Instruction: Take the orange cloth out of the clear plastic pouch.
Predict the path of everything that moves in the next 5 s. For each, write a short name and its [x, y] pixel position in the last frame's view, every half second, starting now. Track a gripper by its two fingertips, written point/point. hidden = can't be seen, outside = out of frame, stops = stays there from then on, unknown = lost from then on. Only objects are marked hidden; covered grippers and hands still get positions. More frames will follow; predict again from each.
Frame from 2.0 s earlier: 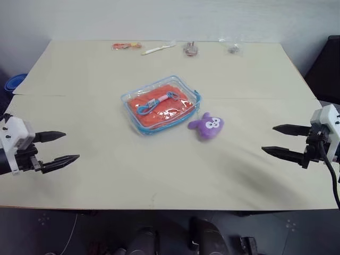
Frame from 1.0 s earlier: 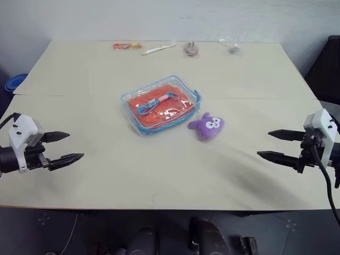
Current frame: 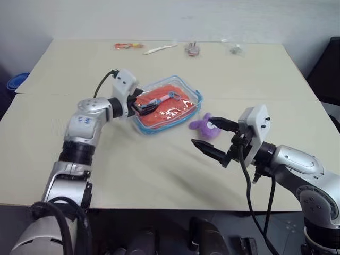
clear plastic pouch with blue trim: [161, 105] [160, 105] [157, 105] [163, 105] [162, 105] [159, 107] [160, 115] [161, 123] [162, 132] stops
orange cloth: [160, 106] [158, 106] [156, 107] [162, 106] [161, 106] [158, 108] [158, 116] [158, 123] [158, 133] stops
purple plush toy: [208, 126] [206, 126] [203, 126] [209, 126] [208, 126] [206, 127] [210, 130] [215, 134] [219, 137] stops
blue cord bundle with pink band: [157, 103] [149, 101] [118, 106] [55, 137] [55, 145] hidden hidden hidden hidden hidden [54, 145]
left gripper: [144, 91]/[159, 105] [142, 100]/[149, 108] [111, 109]/[110, 111] [47, 138]/[52, 142] [52, 131]/[75, 141] [143, 119]/[149, 142] [141, 129]/[144, 144] [139, 139]/[140, 146] [136, 146]/[136, 149] [138, 145]/[137, 153] [142, 140]/[140, 158]
right gripper: [208, 120]/[191, 140] [208, 117]/[191, 139] [204, 120]/[190, 145] [192, 129]/[185, 156] [193, 130]/[188, 157] [205, 133]/[196, 160] [209, 140]/[200, 167] [214, 147]/[205, 174] [219, 157]/[213, 186] [223, 154]/[216, 182] [224, 146]/[215, 171]

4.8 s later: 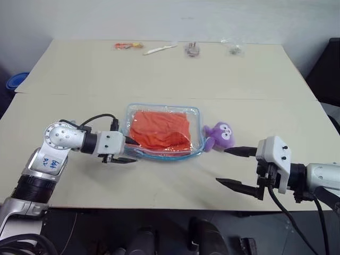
purple plush toy: [219, 137] [217, 137] [217, 139] [215, 158] [204, 182] [197, 182] [200, 183] stops
left gripper: [140, 145]/[138, 160] [146, 133]/[143, 153] [149, 124]/[147, 147] [153, 124]/[150, 147] [157, 127]/[154, 150] [160, 127]/[157, 150] [160, 127]/[157, 150] [160, 130]/[157, 153] [161, 134]/[157, 158] [161, 140]/[156, 164] [163, 142]/[157, 167]
right gripper: [224, 150]/[215, 178] [223, 138]/[214, 160] [224, 136]/[218, 148] [224, 159]/[222, 164] [215, 181]/[214, 188] [206, 179]/[202, 192] [212, 171]/[206, 193] [217, 160]/[214, 183] [220, 158]/[219, 181] [204, 141]/[200, 163] [194, 149]/[195, 157]

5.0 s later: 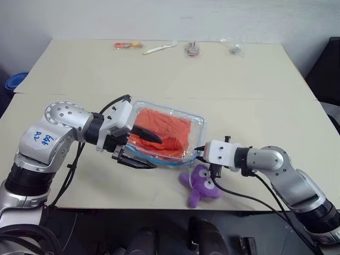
clear plastic pouch with blue trim: [165, 134] [165, 133] [165, 132] [165, 132] [163, 131] [164, 129] [168, 128] [172, 129] [174, 134] [175, 138] [178, 139]
orange cloth: [160, 134] [160, 134] [160, 133] [160, 132] [158, 130] [160, 129] [164, 128] [168, 130] [170, 135] [171, 138] [173, 139]
purple plush toy: [201, 184] [201, 184] [201, 184] [200, 184] [200, 185] [188, 180] [168, 172] [144, 167] [117, 166] [106, 166] [115, 170]
left gripper: [163, 142]/[157, 167] [165, 147]/[159, 172] [179, 163]/[171, 187] [189, 179]/[182, 200] [193, 183]/[192, 199] [181, 178]/[182, 189] [158, 167]/[158, 174] [133, 162]/[132, 167] [105, 160]/[104, 164] [95, 151]/[93, 160] [107, 135]/[105, 156]
right gripper: [194, 149]/[195, 157] [193, 152]/[195, 155] [196, 149]/[197, 152] [195, 148]/[196, 151] [194, 148]/[195, 150] [195, 148]/[196, 151] [198, 148]/[200, 151] [206, 149]/[208, 151] [215, 149]/[216, 152] [219, 149]/[219, 157] [224, 148]/[220, 170]

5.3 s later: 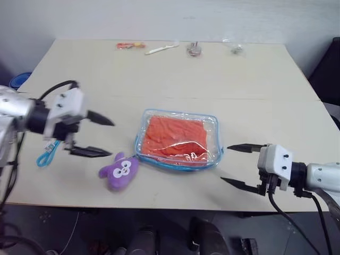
clear plastic pouch with blue trim: [179, 140] [178, 140] [181, 138] [185, 135] [186, 135] [186, 133] [186, 132] [186, 130] [186, 128] [187, 129] [189, 131]
orange cloth: [175, 140] [173, 140] [177, 139] [181, 138] [182, 137] [181, 134] [181, 133] [182, 131] [180, 129] [182, 132] [185, 136]
purple plush toy: [120, 172] [118, 173] [120, 170] [121, 167] [120, 166] [120, 167] [122, 167] [125, 165] [125, 164] stops
left gripper: [115, 125]/[113, 154] [153, 135]/[146, 160] [158, 138]/[153, 154] [160, 140]/[160, 143] [162, 135]/[162, 139] [163, 134]/[163, 138] [165, 133]/[165, 137] [168, 129]/[168, 133] [168, 129]/[168, 132] [169, 128]/[169, 131] [171, 127]/[171, 130]
right gripper: [227, 148]/[220, 177] [220, 145]/[208, 174] [219, 148]/[205, 175] [218, 152]/[204, 178] [199, 161]/[196, 167] [195, 143]/[186, 159] [197, 141]/[186, 155] [190, 135]/[180, 148] [182, 133]/[174, 143] [182, 141]/[178, 147] [184, 147]/[182, 150]

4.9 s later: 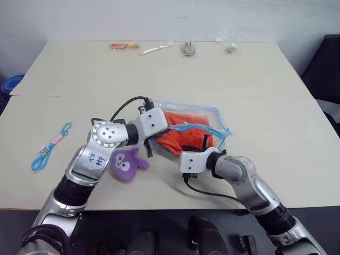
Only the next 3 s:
orange cloth: [184, 134] [188, 140] [191, 156] [244, 156] [262, 151] [280, 146] [288, 149]
purple plush toy: [127, 164] [131, 160] [133, 160] stops
left gripper: [171, 127]/[171, 130] [173, 125]/[173, 128] [171, 134]/[169, 138] [161, 129]/[166, 151] [180, 131]/[179, 154] [198, 132]/[193, 158] [194, 122]/[190, 148]
right gripper: [183, 147]/[182, 149] [186, 150]/[185, 153] [197, 152]/[200, 160] [257, 135]/[257, 147] [270, 143]/[271, 152] [283, 152]/[285, 157] [306, 160]/[292, 180]

